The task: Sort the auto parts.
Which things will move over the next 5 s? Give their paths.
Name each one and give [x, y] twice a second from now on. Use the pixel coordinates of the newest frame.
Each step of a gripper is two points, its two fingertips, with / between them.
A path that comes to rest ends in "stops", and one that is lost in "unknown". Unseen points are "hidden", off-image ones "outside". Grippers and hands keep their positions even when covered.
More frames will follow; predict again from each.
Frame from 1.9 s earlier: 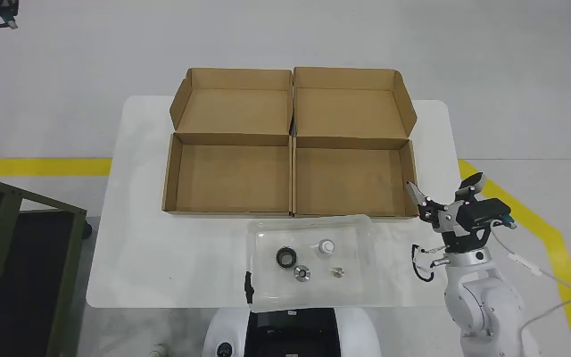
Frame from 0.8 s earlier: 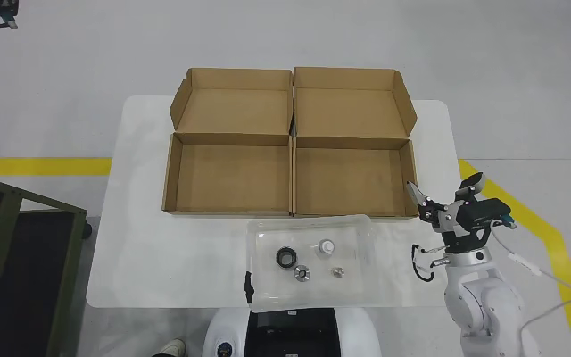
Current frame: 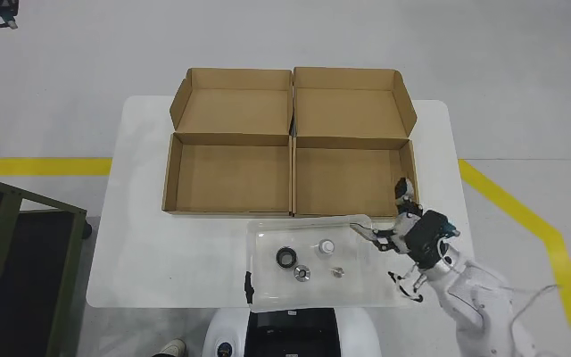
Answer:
white plastic bottle: [326, 248] [326, 248] [326, 248] [326, 248] [326, 248] [329, 244] [343, 218] [363, 185] [363, 176] [342, 173] [330, 171]
robot's right gripper: [349, 227]/[395, 179] [323, 269]/[348, 206] [322, 278]/[340, 218] [318, 270]/[330, 228] [318, 260]/[324, 236] [319, 254]/[325, 236] [337, 228]/[344, 209] [364, 183]/[369, 171] [366, 171]/[373, 162] [334, 173]/[347, 163] [315, 170]/[328, 160]

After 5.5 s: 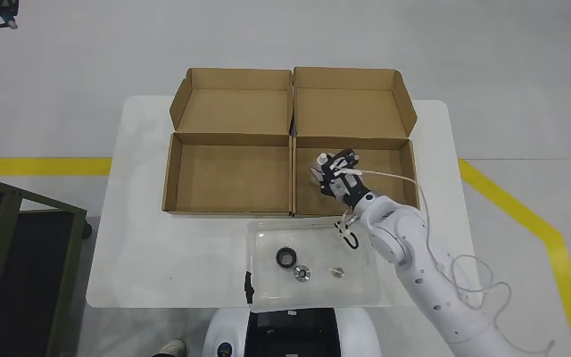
small metal-topped translucent part: [337, 272] [337, 272] [337, 272] [337, 272] hidden [337, 272] hidden hidden hidden [327, 264] [315, 243]
robot's right gripper: [311, 168]/[324, 159] [305, 175]/[326, 159] [298, 181]/[343, 146] [297, 226]/[334, 171] [305, 276]/[328, 214] [322, 293]/[337, 231] [326, 290]/[339, 238] [328, 286]/[334, 254] [331, 280]/[333, 264] [318, 270]/[320, 261] [302, 249]/[306, 240]

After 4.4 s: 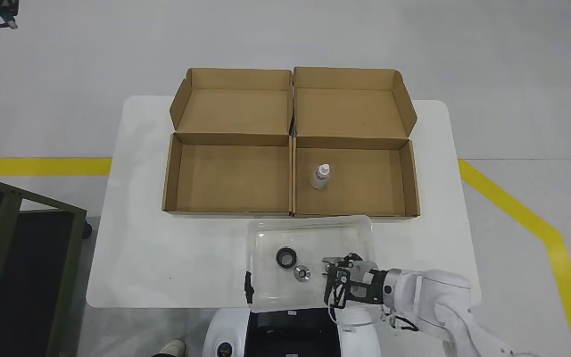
small metal-topped translucent part: [329, 269] [317, 247] [314, 222] [339, 191] [352, 180] [354, 177] [355, 176] [352, 176] [349, 176] [344, 176] [344, 176]
robot's right gripper: [323, 271]/[324, 263] [304, 256]/[307, 246] [309, 223]/[313, 215] [346, 183]/[349, 179] [360, 178]/[360, 174] [354, 170]/[359, 166] [350, 172]/[356, 167] [346, 172]/[353, 167] [343, 172]/[349, 167] [338, 175]/[345, 170] [335, 170]/[370, 147]

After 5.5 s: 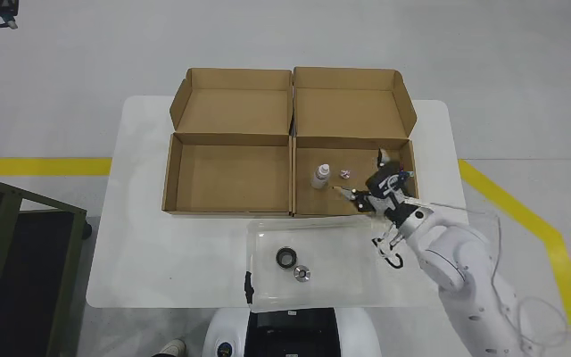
silver metal bushing: [302, 273] [302, 273] [302, 273] [302, 273] [302, 273] [306, 262] [310, 247] [314, 229] [319, 210] [313, 200] [300, 197]
robot's right gripper: [332, 190]/[375, 153] [308, 259]/[339, 199] [305, 291]/[324, 230] [302, 293]/[317, 238] [296, 292]/[306, 248] [300, 269]/[304, 253] [305, 255]/[311, 237] [304, 235]/[311, 217] [316, 202]/[323, 191] [326, 188]/[330, 180] [302, 196]/[311, 185]

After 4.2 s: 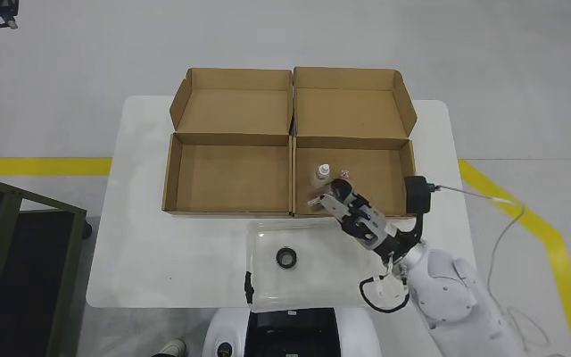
silver metal bushing: [321, 202] [308, 198] [294, 195] hidden hidden hidden hidden hidden hidden hidden [249, 190]
robot's right gripper: [322, 196]/[326, 186] [322, 188]/[328, 179] [288, 198]/[299, 186] [256, 193]/[267, 180] [236, 193]/[246, 180] [231, 188]/[241, 176] [237, 186]/[247, 174] [232, 198]/[252, 172] [223, 202]/[252, 160] [243, 247]/[268, 187] [280, 269]/[298, 208]

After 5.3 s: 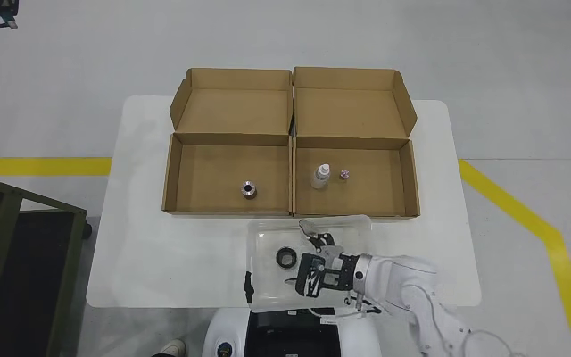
dark metal cylinder: [286, 258] [286, 258] [286, 258] [286, 255] [286, 252] [287, 249] [299, 228] [311, 213] [319, 201] [294, 195] [270, 189]
robot's right gripper: [287, 284]/[300, 223] [285, 286]/[295, 233] [278, 277]/[287, 237] [278, 268]/[284, 241] [277, 265]/[285, 239] [277, 263]/[287, 235] [293, 232]/[302, 213] [313, 207]/[316, 198] [319, 194]/[322, 186] [285, 198]/[300, 182] [256, 194]/[274, 175]

